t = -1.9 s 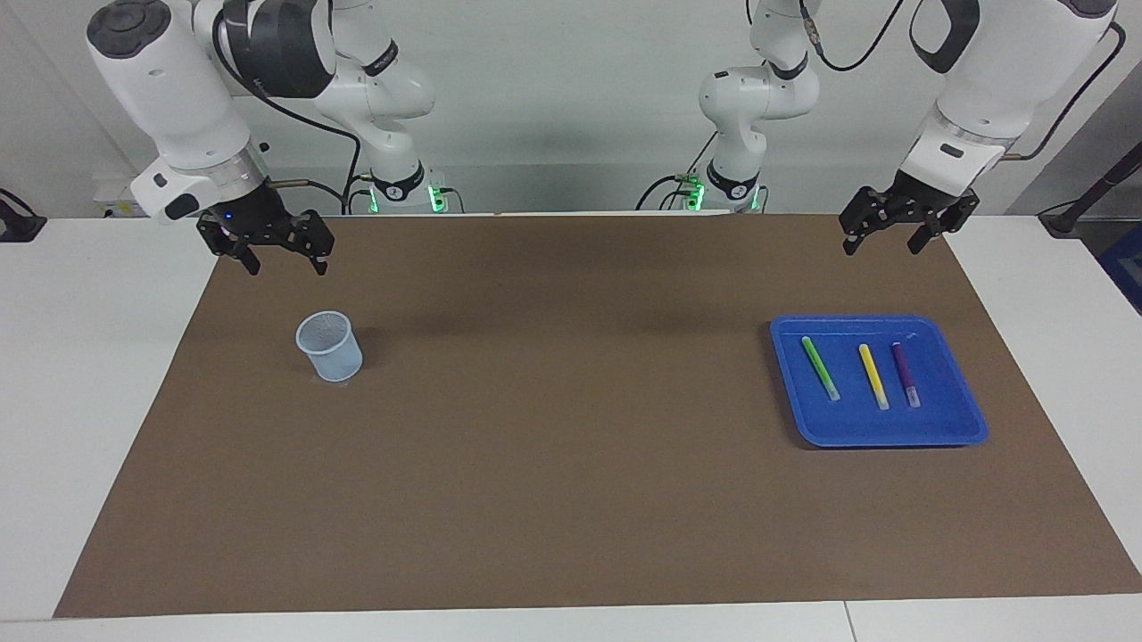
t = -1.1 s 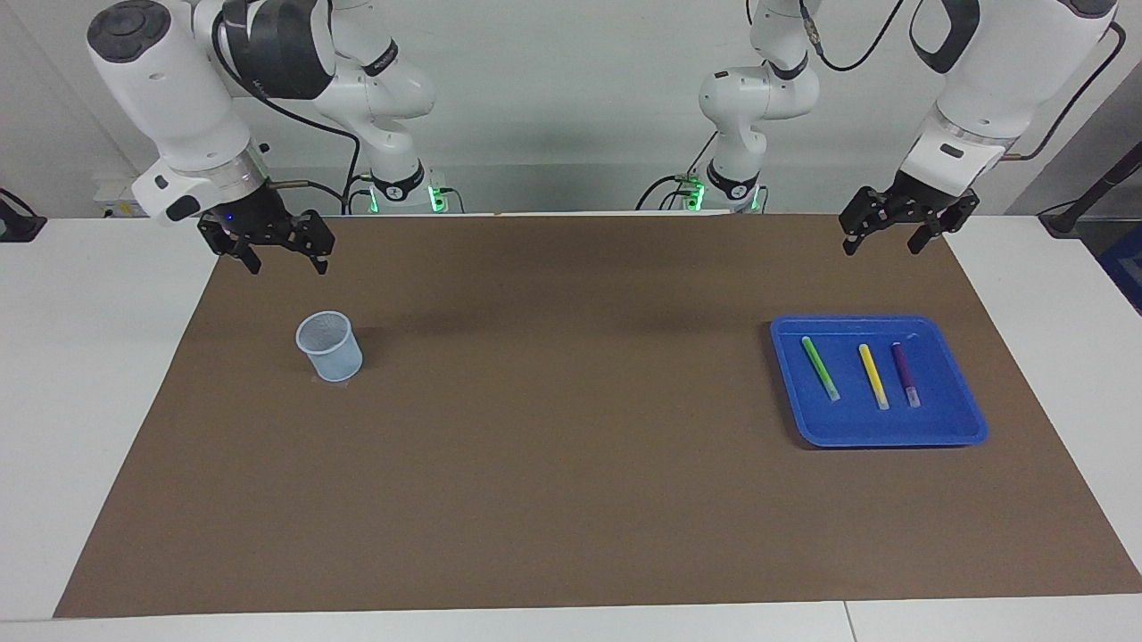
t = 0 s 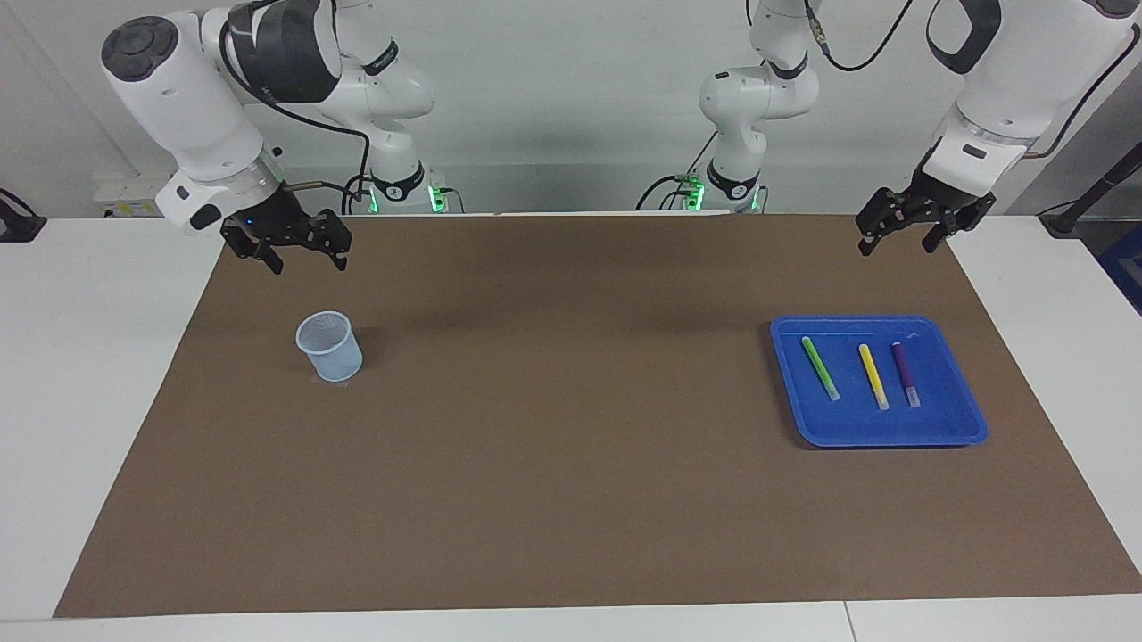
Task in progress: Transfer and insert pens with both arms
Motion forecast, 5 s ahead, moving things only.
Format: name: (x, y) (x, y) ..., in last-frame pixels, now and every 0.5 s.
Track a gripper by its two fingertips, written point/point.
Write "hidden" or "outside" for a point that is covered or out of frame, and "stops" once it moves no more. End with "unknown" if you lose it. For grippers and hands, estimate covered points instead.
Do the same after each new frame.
robot's left gripper: (867, 250)/(926, 246) (866, 252)/(925, 248) (861, 260)/(917, 254) (841, 286)/(893, 281) (833, 320)/(880, 313) (821, 354)/(865, 347) (809, 377)/(851, 371) (804, 377)/(839, 372) (814, 375)/(826, 374) (815, 375)/(826, 374) (833, 366)/(844, 364)
robot's right gripper: (281, 270)/(340, 267) (307, 269)/(364, 261) (371, 278)/(425, 268) (405, 274)/(455, 262) (417, 269)/(467, 258) (430, 265)/(479, 252) (436, 266)/(486, 253) stops

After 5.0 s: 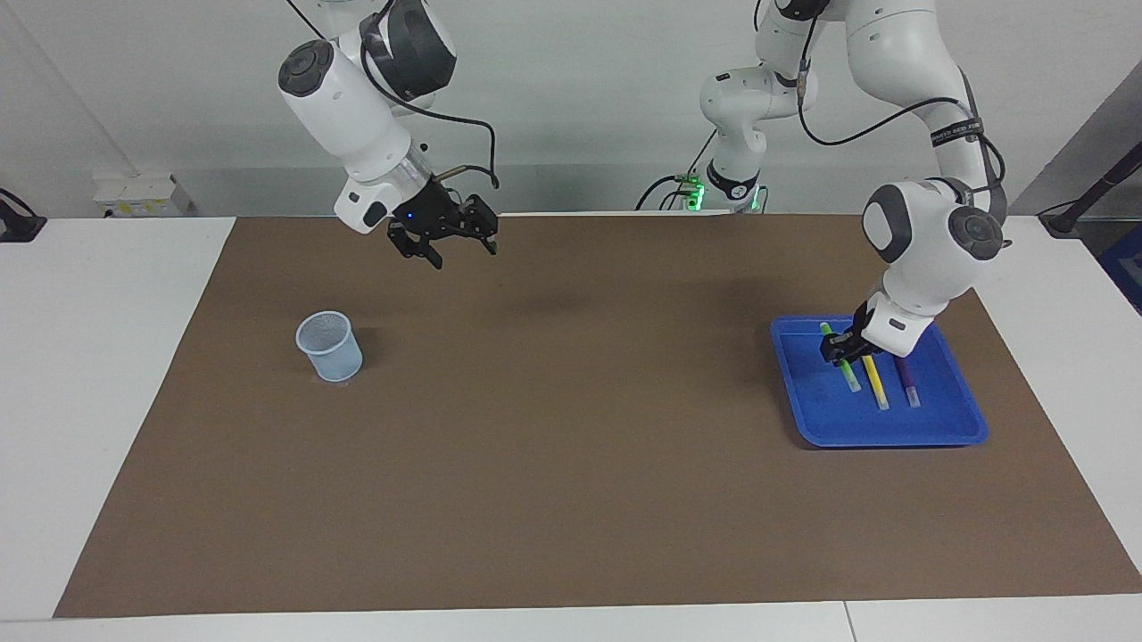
green pen: (840, 357) (820, 340) (772, 327) (716, 292) (681, 271) (674, 267) (669, 258) (672, 254) stops
robot's left gripper: (835, 364)/(845, 362) (812, 349)/(821, 344) (760, 336)/(763, 327) (721, 307)/(719, 296) (684, 284)/(679, 273) (676, 280)/(672, 269) (675, 268)/(671, 256) stops
robot's right gripper: (442, 265)/(492, 252) (443, 265)/(493, 251) (454, 265)/(502, 250) (491, 263)/(531, 246) (566, 257)/(605, 242) (612, 257)/(653, 241) (635, 266)/(674, 252) (649, 258)/(686, 243) (651, 256)/(685, 243) (656, 256)/(683, 246) (665, 255)/(675, 251)

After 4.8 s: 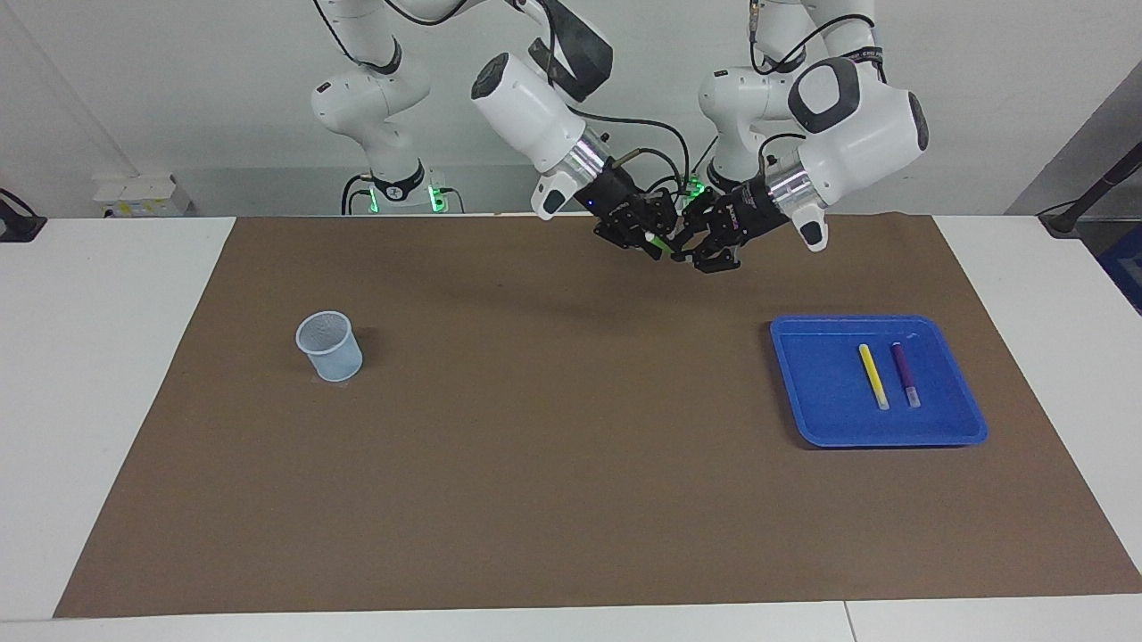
green pen: (669, 248) (669, 248) (665, 252) (596, 278) (505, 284) (376, 289) (322, 316) (320, 331) (324, 338) (328, 341) (338, 344)
robot's left gripper: (673, 262)/(670, 251) (673, 261)/(670, 250) (676, 265)/(670, 241) (678, 261)/(672, 239) (694, 265)/(696, 249) (746, 252)/(749, 248) (788, 258)/(801, 236) (817, 257)/(853, 246) (844, 265)/(894, 268) (857, 275)/(911, 281) (874, 295)/(925, 298)
robot's right gripper: (660, 256)/(680, 249) (666, 254)/(675, 251) (664, 256)/(673, 252) (607, 281)/(616, 278) (476, 291)/(486, 287) (349, 296)/(359, 291) (319, 326)/(329, 320) (318, 339)/(327, 333) (319, 340)/(328, 335) (305, 339)/(338, 320) (324, 312)/(361, 288)

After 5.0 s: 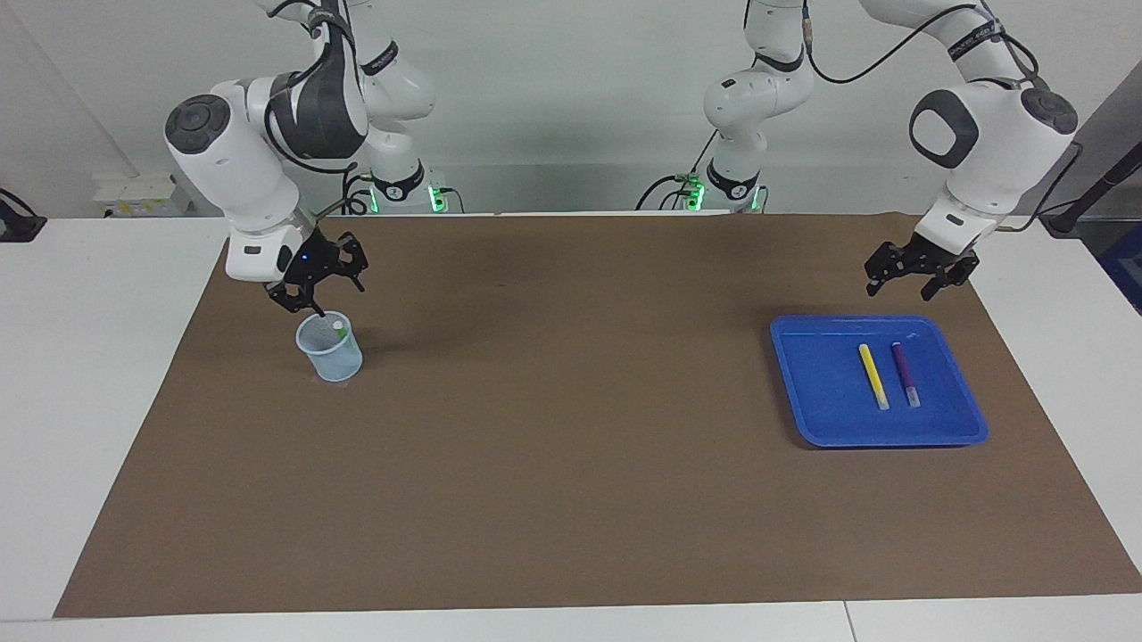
yellow pen: (874, 376) (874, 376) (874, 376) (874, 376) (874, 376) (872, 376) (871, 376) (868, 369) (861, 354) (812, 319) (772, 301)
robot's left gripper: (874, 297)/(924, 300) (865, 328)/(913, 331) (856, 350)/(903, 353) (852, 362)/(893, 365) (849, 370)/(890, 372) (863, 376)/(877, 376) (866, 376)/(875, 377) (864, 369)/(872, 368) (845, 340)/(853, 338) (806, 317)/(811, 313) (769, 307)/(769, 300)
robot's right gripper: (326, 309)/(364, 284) (334, 262)/(386, 236) (406, 244)/(456, 231) (449, 248)/(493, 242) (485, 261)/(525, 253) stops

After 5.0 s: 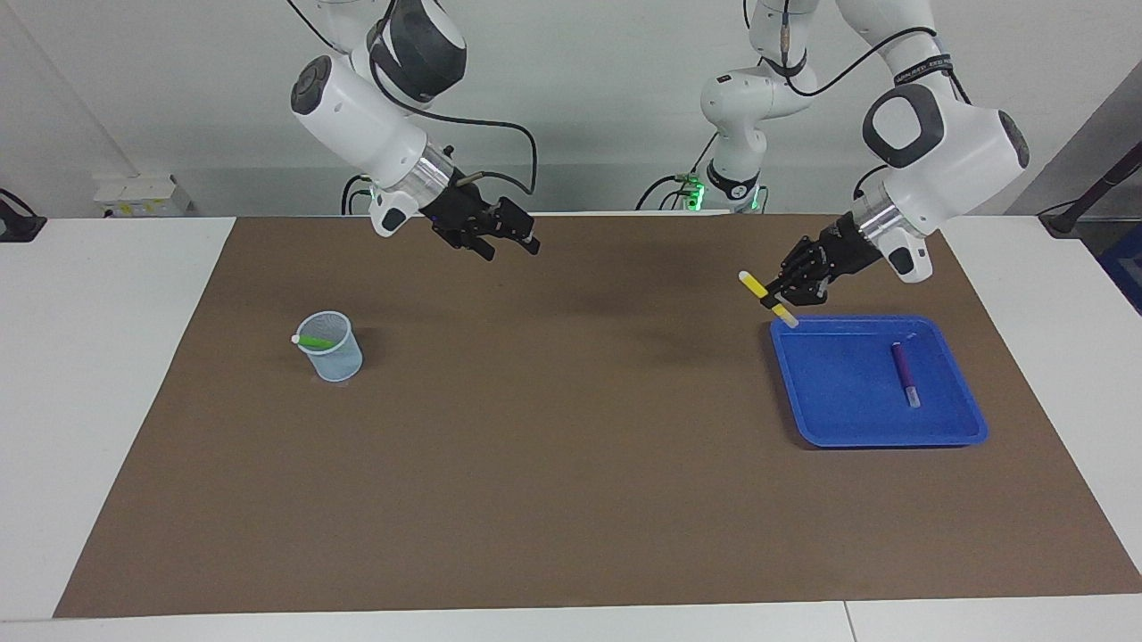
yellow pen: (769, 300) (726, 278) (705, 269) (687, 256) (683, 253) (682, 250) (682, 248) (680, 247) (680, 245) (680, 244) (659, 255)
robot's left gripper: (767, 305)/(767, 298) (725, 286)/(722, 278) (704, 277)/(701, 269) (686, 264)/(683, 255) (683, 261)/(680, 252) (682, 259)/(679, 251) (682, 256)/(679, 248) stops
robot's right gripper: (493, 257)/(534, 250) (514, 256)/(556, 246) (581, 244)/(620, 229) (632, 258)/(672, 241) (657, 258)/(694, 242) (665, 251)/(698, 237) (669, 252)/(693, 242) (669, 252)/(685, 246) (668, 246)/(683, 241) (667, 245)/(676, 242) (663, 246)/(673, 242)

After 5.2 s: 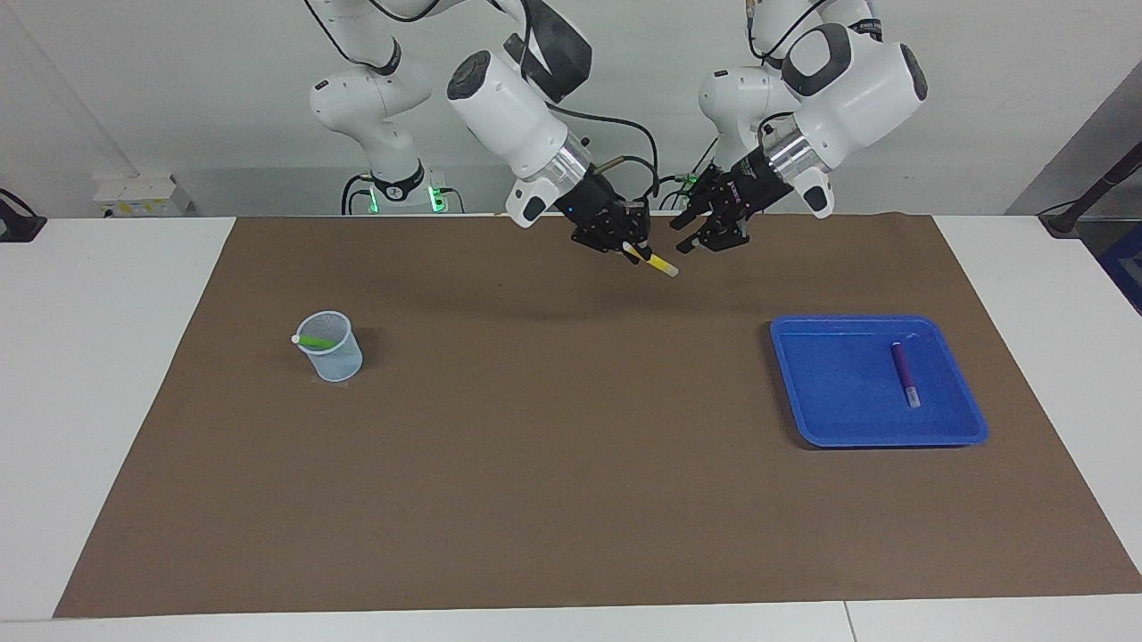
yellow pen: (651, 259) (563, 267) (457, 271) (359, 293) (325, 320) (331, 334) (333, 338) (325, 348) stops
robot's left gripper: (681, 250)/(674, 231) (693, 253)/(685, 214) (733, 250)/(754, 230) (774, 244)/(816, 246) (823, 239)/(872, 247) (851, 249)/(904, 256) (875, 287)/(925, 293) (881, 326)/(931, 333) (879, 353)/(929, 360) (879, 362)/(926, 369) (883, 365)/(922, 371)
robot's right gripper: (643, 258)/(652, 255) (546, 269)/(555, 265) (416, 280)/(426, 275) (341, 297)/(351, 291) (320, 317)/(329, 310) (324, 332)/(333, 325) (316, 333)/(340, 317) (344, 323)/(369, 306) (406, 311)/(431, 297) (448, 298)/(472, 287) (471, 293)/(494, 284)

